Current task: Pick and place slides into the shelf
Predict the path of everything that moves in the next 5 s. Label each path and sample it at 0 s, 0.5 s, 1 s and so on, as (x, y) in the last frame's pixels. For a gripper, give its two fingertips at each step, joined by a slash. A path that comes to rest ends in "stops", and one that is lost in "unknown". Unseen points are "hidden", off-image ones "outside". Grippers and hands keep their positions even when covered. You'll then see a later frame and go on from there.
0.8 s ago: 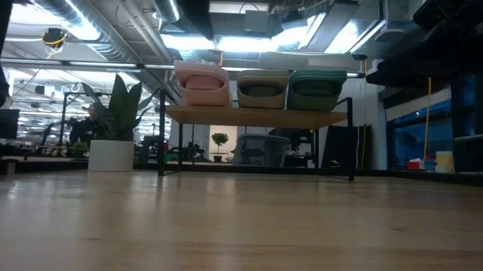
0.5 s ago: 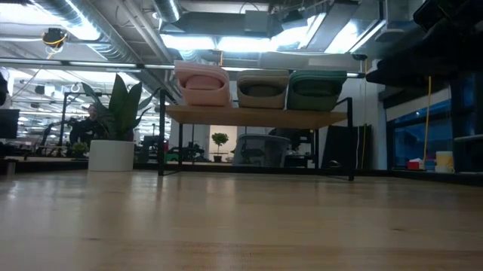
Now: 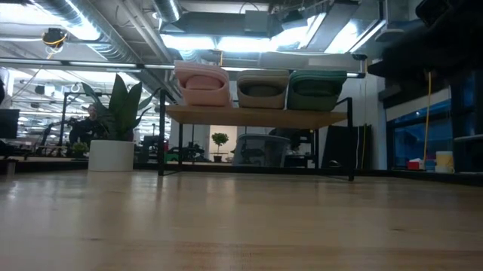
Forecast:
robot's left gripper: outside outside (154, 8)/(153, 6) (138, 35)/(137, 34) (140, 56)/(139, 55) (141, 75)/(141, 74) stops
robot's right gripper: (373, 53)/(361, 66) (375, 44)/(361, 58) (374, 6)/(360, 24) (401, 15)/(385, 30) (393, 47)/(382, 57) (390, 48)/(380, 57) (399, 48)/(383, 58) (420, 45)/(395, 57) (404, 45)/(385, 53) (395, 54)/(377, 63) (395, 55)/(377, 65)

